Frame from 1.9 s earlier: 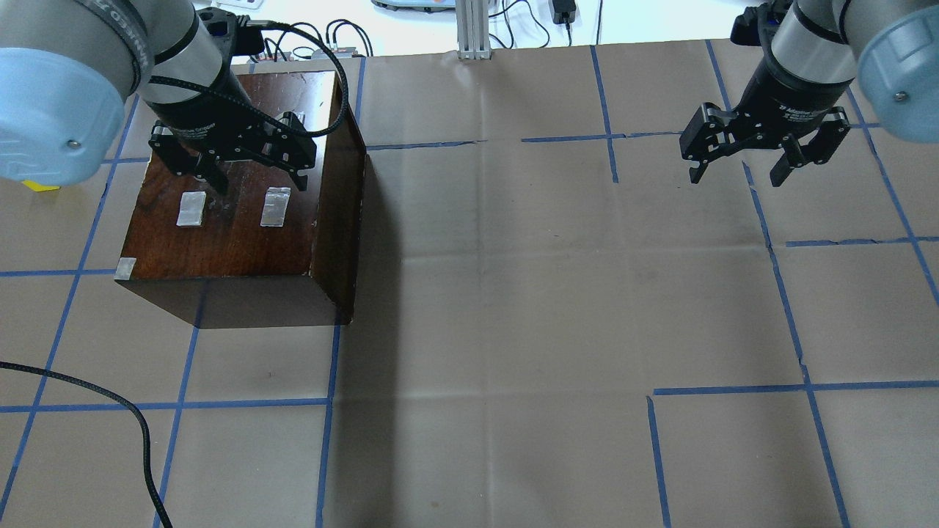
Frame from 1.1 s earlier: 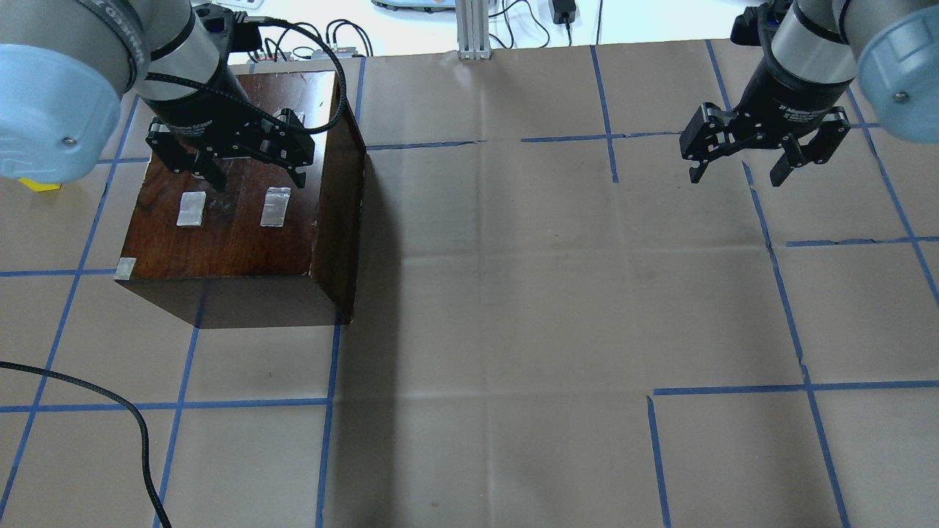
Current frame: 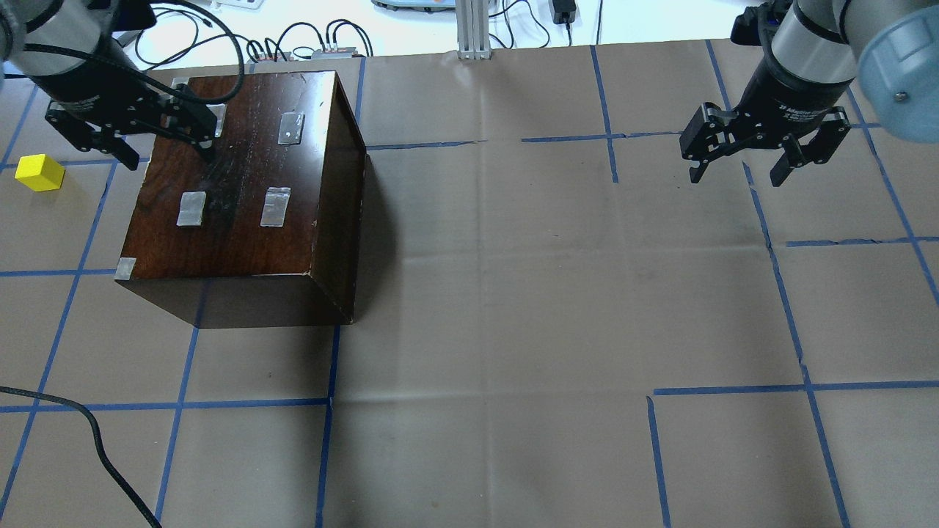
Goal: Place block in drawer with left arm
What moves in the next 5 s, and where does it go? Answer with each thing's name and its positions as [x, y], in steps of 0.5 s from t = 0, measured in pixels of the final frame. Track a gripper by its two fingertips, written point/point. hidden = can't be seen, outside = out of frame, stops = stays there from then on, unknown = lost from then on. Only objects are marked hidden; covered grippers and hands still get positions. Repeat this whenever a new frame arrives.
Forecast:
robot's left gripper: [142, 164]/[212, 157] [60, 169]/[124, 159] [35, 179]/[87, 166] [41, 187]/[86, 172] [61, 197]/[103, 182] [82, 202]/[122, 187] [99, 202]/[137, 187] [113, 199]/[150, 186] stops

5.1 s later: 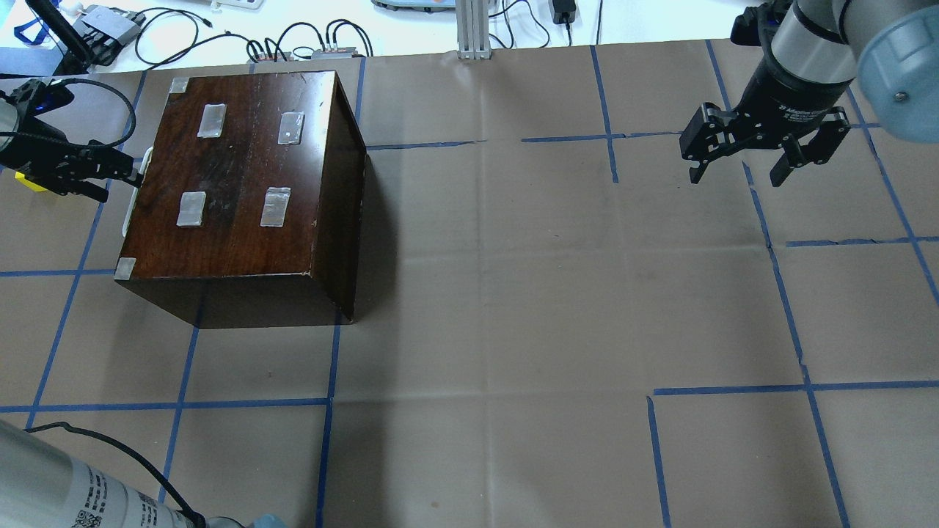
wooden drawer: [192, 197] [187, 197] [178, 197] [167, 198] [155, 198] [141, 200] [131, 201] [125, 201] [117, 201] stops
robot's left gripper: [109, 196]/[147, 184] [101, 196]/[140, 185] [94, 196]/[135, 187] [83, 197]/[126, 190] [63, 203]/[107, 196] [49, 208]/[93, 201] [37, 213]/[81, 207] [28, 212]/[72, 207] [13, 209]/[58, 205] outside/[33, 189] outside/[1, 160]

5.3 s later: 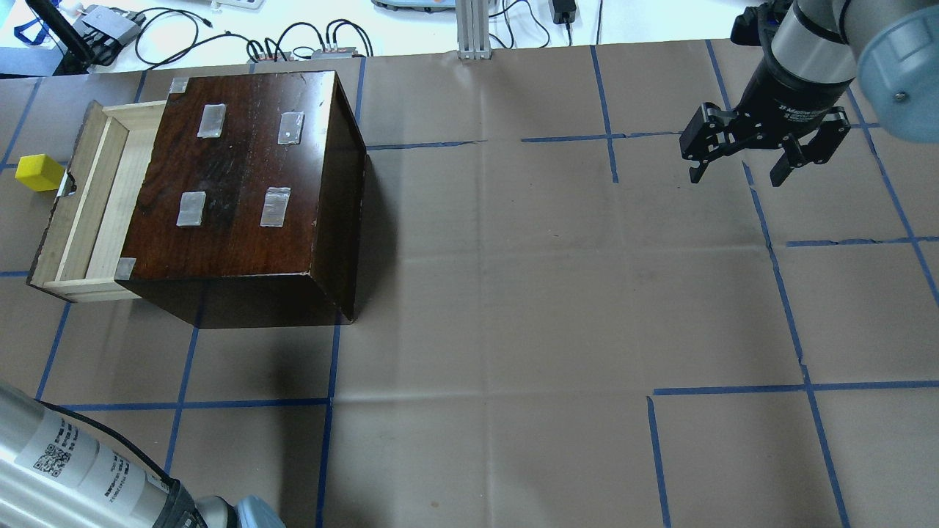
robot's left gripper: outside outside outside/[14, 144] outside/[32, 156] [6, 170]/[44, 165] [15, 174]/[50, 170] [17, 171]/[40, 169] outside/[1, 155] outside outside outside

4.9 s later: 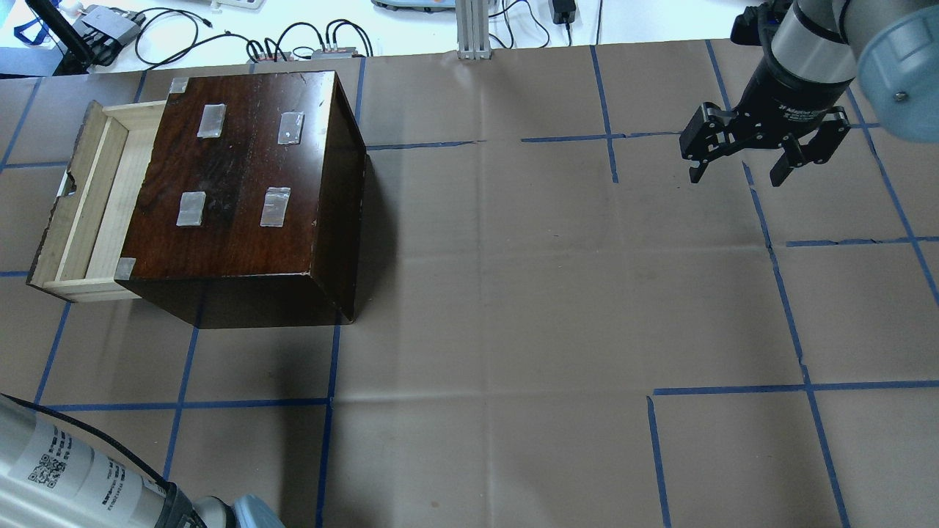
yellow block: hidden [10, 194] [49, 199] [81, 202] [100, 202] [111, 206] stops
robot's left gripper: outside outside/[10, 190] [41, 206]/[73, 198] [73, 205]/[104, 198] [89, 206]/[119, 200] [97, 198]/[131, 192] [56, 173]/[113, 165] [41, 169]/[103, 156] [100, 165]/[167, 143] [174, 178]/[244, 154] [219, 186]/[291, 169]

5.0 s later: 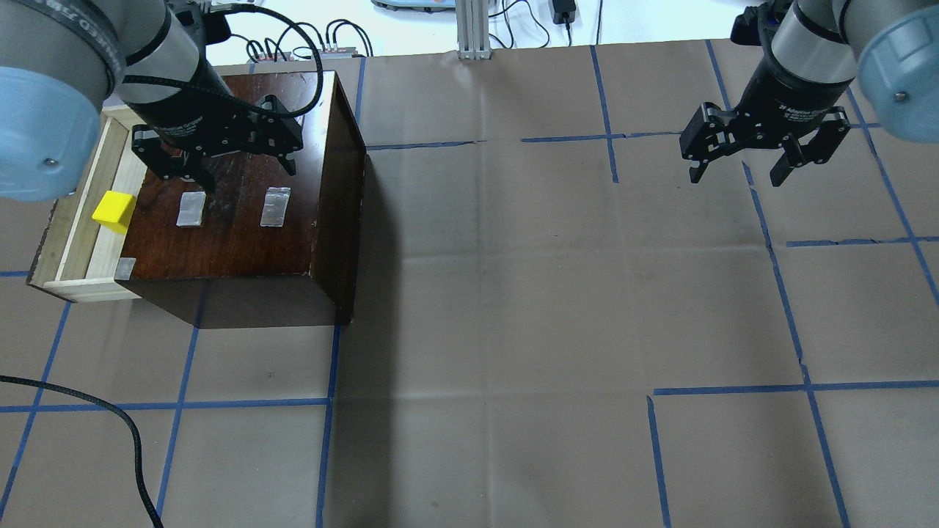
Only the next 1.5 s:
robot's left gripper: [218, 185]/[291, 168] [230, 188]/[303, 179] [237, 198]/[308, 195] [238, 199]/[309, 197]

